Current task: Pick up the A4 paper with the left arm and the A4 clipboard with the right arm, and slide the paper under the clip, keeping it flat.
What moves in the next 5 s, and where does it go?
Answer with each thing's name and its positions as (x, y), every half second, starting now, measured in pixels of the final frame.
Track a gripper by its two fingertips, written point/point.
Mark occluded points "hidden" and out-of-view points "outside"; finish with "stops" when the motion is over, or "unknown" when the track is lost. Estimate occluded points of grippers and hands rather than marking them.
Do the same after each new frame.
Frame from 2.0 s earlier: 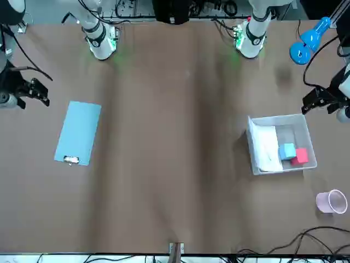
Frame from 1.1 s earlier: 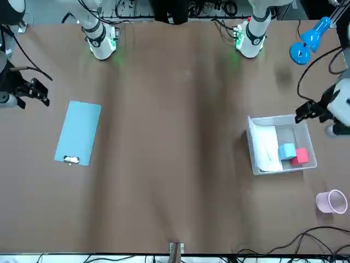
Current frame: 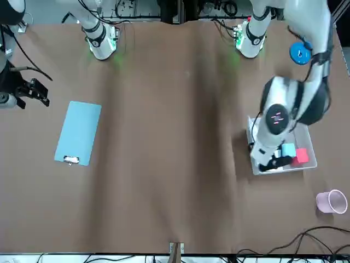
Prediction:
white A4 paper: (265, 146) (265, 146) (265, 146) (265, 146) (269, 146) (276, 142) (281, 136) (282, 129) (280, 124) stops
left gripper: (48, 106)/(49, 102) (46, 118)/(49, 114) (44, 130)/(48, 126) (42, 144)/(49, 140) (43, 163)/(53, 158) (55, 172)/(64, 167) (63, 173)/(71, 165) (65, 172)/(74, 162) (68, 170)/(76, 161) (70, 167)/(76, 161) (72, 165)/(76, 162)
right gripper: (251, 146)/(256, 155) (252, 147)/(252, 155) (253, 149)/(248, 156) (255, 150)/(246, 157) (261, 149)/(257, 153) (271, 141)/(269, 143) (275, 131)/(275, 133) (282, 129)/(283, 132) (285, 128)/(288, 130) (287, 128)/(289, 131) (290, 129)/(292, 131)

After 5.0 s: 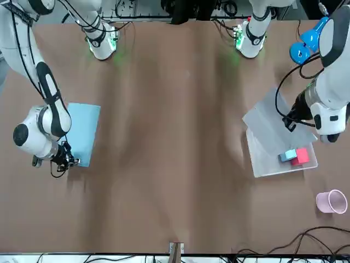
white A4 paper: (279, 123) (284, 125) (286, 125) (287, 126) (285, 125) (284, 125) (283, 128) (282, 132) (280, 133) (273, 134) (258, 134)
light blue clipboard: (78, 135) (77, 134) (78, 128) (80, 128) (104, 128) (140, 126) (161, 129) (172, 130) (177, 130) (176, 130) (176, 132)
left gripper: (72, 165)/(76, 162) (72, 164)/(76, 161) (75, 162)/(79, 159) (79, 165)/(83, 163) (104, 167)/(108, 164) (140, 164)/(144, 161) (168, 164)/(172, 162) (174, 164)/(178, 162) (177, 164)/(179, 160) (179, 169)/(179, 158) (172, 171)/(173, 161)
right gripper: (290, 129)/(292, 131) (299, 131)/(301, 133) (303, 131)/(305, 134) (308, 132)/(311, 134) (307, 132)/(310, 134) (306, 133)/(308, 135) (306, 136)/(308, 139) (306, 141)/(308, 143) (305, 141)/(307, 144) (300, 141)/(302, 144) (285, 140)/(287, 142)

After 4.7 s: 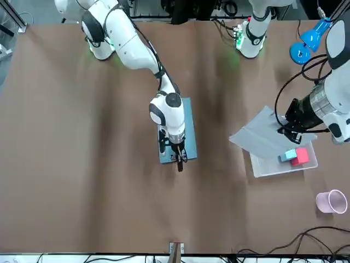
white A4 paper: (270, 134) (249, 135) (229, 136) (206, 137) (189, 133) (181, 125) (178, 125) (176, 128) (174, 129) (177, 132) (177, 135)
light blue clipboard: (176, 130) (176, 134) (177, 137) stops
left gripper: (180, 170)/(179, 157) (166, 171)/(168, 164) (153, 171)/(157, 170) (113, 158)/(116, 153) (75, 131)/(77, 125) (57, 107)/(60, 102) (53, 99)/(55, 95) (50, 102)/(52, 98) stops
right gripper: (297, 141)/(300, 144) (276, 140)/(279, 142) (255, 138)/(257, 140) (224, 135)/(227, 136) (195, 127)/(198, 128) (182, 119)/(185, 119) (178, 114)/(180, 114) (176, 114)/(178, 114) (174, 114)/(176, 114) (177, 117)/(179, 117) (177, 120)/(179, 120)

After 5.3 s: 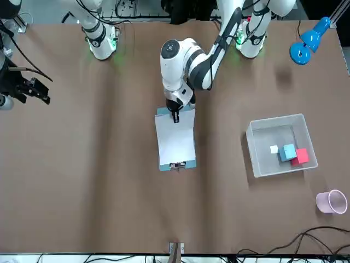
right gripper: (176, 122)/(178, 122) (176, 123)/(178, 123) (181, 127)/(183, 123) (187, 130)/(188, 124) (192, 134)/(193, 124) (233, 131)/(237, 128) (274, 128)/(281, 132) (276, 113)/(281, 117) (279, 98)/(282, 103) (279, 94)/(281, 98) (278, 98)/(280, 103)

